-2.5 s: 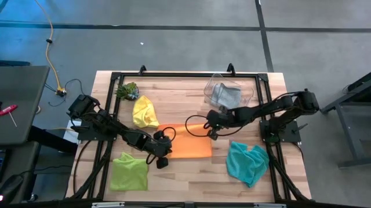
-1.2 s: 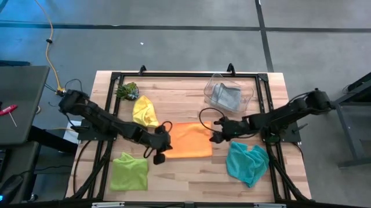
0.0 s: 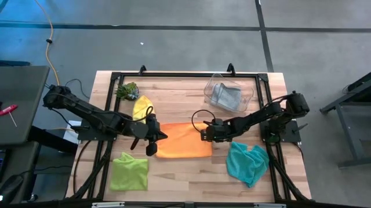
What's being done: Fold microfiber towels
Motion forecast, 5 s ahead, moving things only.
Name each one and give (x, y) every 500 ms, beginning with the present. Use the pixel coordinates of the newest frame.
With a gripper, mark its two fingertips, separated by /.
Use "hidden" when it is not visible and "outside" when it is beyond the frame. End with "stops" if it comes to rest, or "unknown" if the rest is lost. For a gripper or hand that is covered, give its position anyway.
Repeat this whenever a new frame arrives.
orange microfiber towel: (184, 140) (193, 138) (202, 136) (205, 135) (199, 136) (195, 136) stops
robot's left gripper: (167, 137)/(167, 137) (169, 134)/(169, 134) (171, 133)/(171, 133) stops
robot's right gripper: (207, 139)/(211, 139) (208, 139)/(209, 139) (223, 133)/(223, 133) (225, 132)/(225, 132) (200, 136)/(200, 136) (187, 138)/(187, 138) (186, 138)/(186, 138) (184, 139)/(190, 137) (209, 138)/(215, 136) (208, 140)/(214, 139) (203, 142)/(210, 140)

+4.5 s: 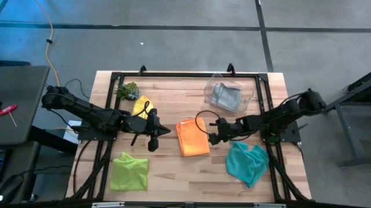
orange microfiber towel: (193, 137) (193, 137) (193, 137) (191, 137) (190, 136) (192, 136) (197, 128) (207, 111) (221, 96) (221, 87) (224, 97)
robot's right gripper: (208, 140)/(214, 139) (203, 142)/(210, 140) (200, 139)/(208, 139) (197, 136)/(205, 137) (201, 135)/(202, 136) (203, 134)/(203, 134) (202, 130)/(202, 130) (209, 110)/(209, 110) (228, 81)/(228, 81) (226, 80)/(226, 80) (228, 93)/(228, 93)

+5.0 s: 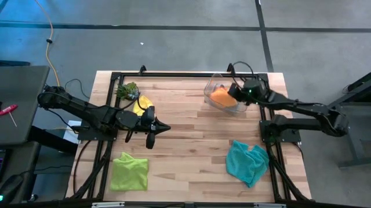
orange microfiber towel: (224, 97) (227, 99) (234, 102) stops
robot's left gripper: (171, 128)/(171, 128) (171, 127)/(171, 127) (171, 127)/(171, 127) (171, 127)/(171, 127) (171, 127)/(171, 127) (174, 107)/(174, 107) (170, 76)/(170, 76) (170, 70)/(170, 70) (170, 62)/(170, 62) stops
robot's right gripper: (228, 93)/(228, 93) (232, 94)/(232, 94) (243, 101)/(243, 101) (241, 101)/(243, 102) (241, 84)/(247, 86) (229, 90)/(236, 91) (223, 92)/(230, 93) (225, 92)/(231, 94) (222, 92)/(229, 95) (223, 94)/(228, 96) (225, 95)/(226, 95)

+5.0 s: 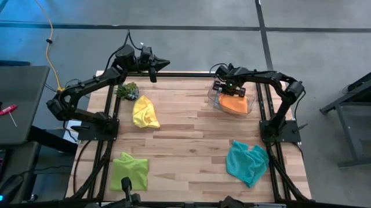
robot's right gripper: (225, 95)/(226, 95) (226, 94)/(226, 94) (226, 94)/(226, 94) (224, 93)/(230, 95) (225, 93)/(230, 95) (226, 93)/(228, 95) (228, 94)/(228, 94) (229, 92)/(229, 92) (228, 96)/(228, 96) (224, 89)/(224, 89) (226, 82)/(226, 82)

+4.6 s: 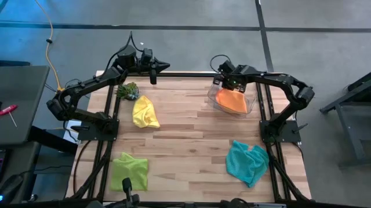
robot's right gripper: (224, 87)/(224, 87) (227, 84)/(227, 84) (226, 83)/(227, 84) (233, 80)/(239, 82) (242, 95)/(248, 96) (237, 95)/(242, 97) (227, 95)/(232, 97) (236, 93)/(241, 95) (240, 95)/(246, 97) (237, 90)/(242, 93) (240, 102)/(246, 104)

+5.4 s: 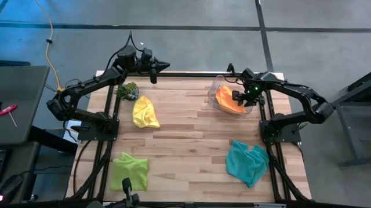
robot's left gripper: (169, 65)/(169, 65) (169, 65)/(169, 65) (169, 66)/(169, 66) (169, 67)/(169, 67) (169, 67)/(169, 67) (169, 67)/(169, 67) (169, 67)/(169, 67) (169, 67)/(169, 67) (169, 67)/(169, 67) (169, 67)/(169, 67) (167, 73)/(167, 73)
robot's right gripper: (238, 106)/(244, 107) (236, 112)/(237, 112) (238, 101)/(239, 101) (239, 110)/(243, 111) (240, 106)/(243, 107) (241, 96)/(241, 96) (243, 109)/(243, 109) (239, 98)/(239, 98) (239, 103)/(239, 103) (234, 89)/(234, 89) (213, 78)/(213, 78)

